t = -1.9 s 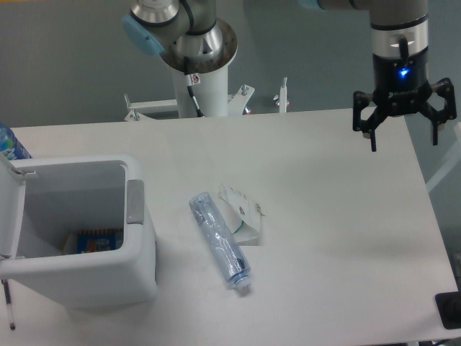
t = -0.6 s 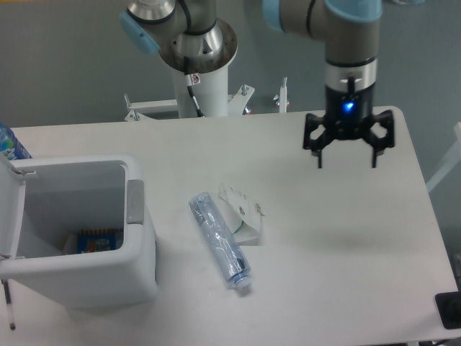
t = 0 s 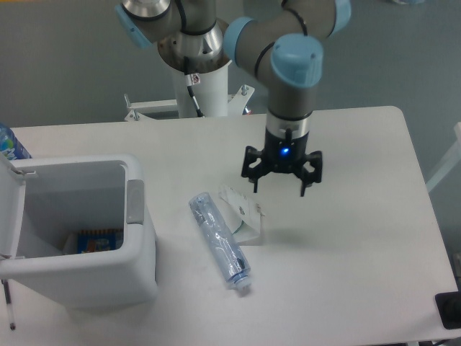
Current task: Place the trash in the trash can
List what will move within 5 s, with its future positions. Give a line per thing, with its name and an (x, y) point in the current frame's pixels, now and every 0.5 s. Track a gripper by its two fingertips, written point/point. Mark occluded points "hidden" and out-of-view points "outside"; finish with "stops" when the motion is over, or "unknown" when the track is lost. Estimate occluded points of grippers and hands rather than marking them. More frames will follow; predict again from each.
white crumpled wrapper: (242, 214) (242, 214) (242, 214) (245, 214) (264, 211) (264, 212) (267, 212) (268, 212) (233, 207) (169, 205) (93, 213)
gripper: (301, 193)/(258, 190) (266, 206)/(226, 200) (257, 214)/(219, 209) (257, 215)/(228, 213) (259, 207)/(252, 207) (259, 205)/(259, 205) (267, 200)/(267, 200) (275, 190)/(275, 190) (253, 178)/(253, 178) (178, 165)/(178, 165) (96, 180)/(96, 180)

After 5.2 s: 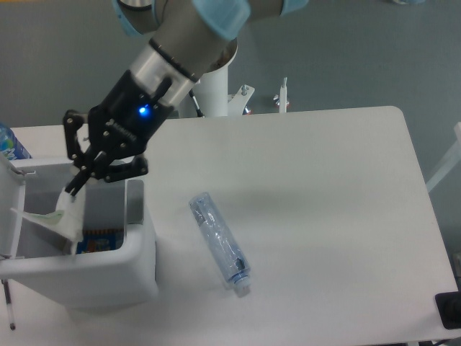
white crumpled wrapper: (60, 217) (60, 223) (82, 230) (105, 236) stops
gripper: (69, 193)/(69, 193) (63, 200)/(61, 200) (92, 212)/(44, 185) (184, 198)/(126, 183) (271, 198)/(220, 203) (279, 219)/(236, 228) (257, 237)/(216, 245) (252, 243)/(213, 252) (253, 245)/(214, 253) (252, 248)/(214, 258) (249, 248)/(212, 258)

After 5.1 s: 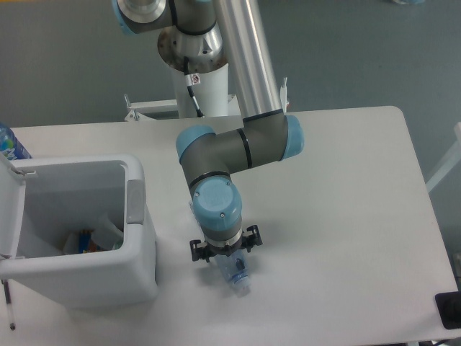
clear plastic bottle: (220, 241) (222, 241) (225, 243) (227, 243) (229, 242) (230, 241) (245, 251) (246, 255) (189, 243) (115, 227) (52, 218)
gripper: (247, 249)/(210, 258) (245, 247)/(209, 255) (244, 247)/(216, 254) (244, 247)/(217, 254) (243, 248)/(219, 253) (244, 249)/(220, 254) (262, 253)/(234, 262) (272, 264)/(240, 276) (253, 242)/(212, 251) (134, 252)/(89, 248) (70, 237)/(29, 229)

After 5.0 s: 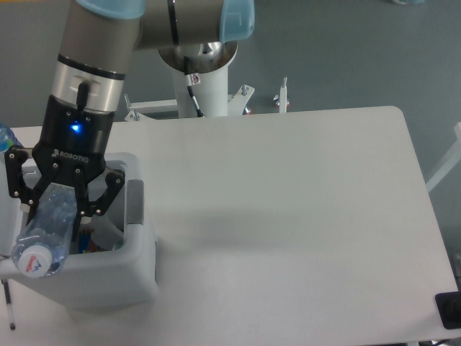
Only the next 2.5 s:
clear plastic bottle: (52, 218) (72, 222) (86, 226) stops
gripper: (70, 237)/(29, 229) (73, 238)/(19, 224) (83, 233)/(19, 217) (172, 225)/(104, 216) (312, 190)/(247, 199) (382, 144)/(321, 150)

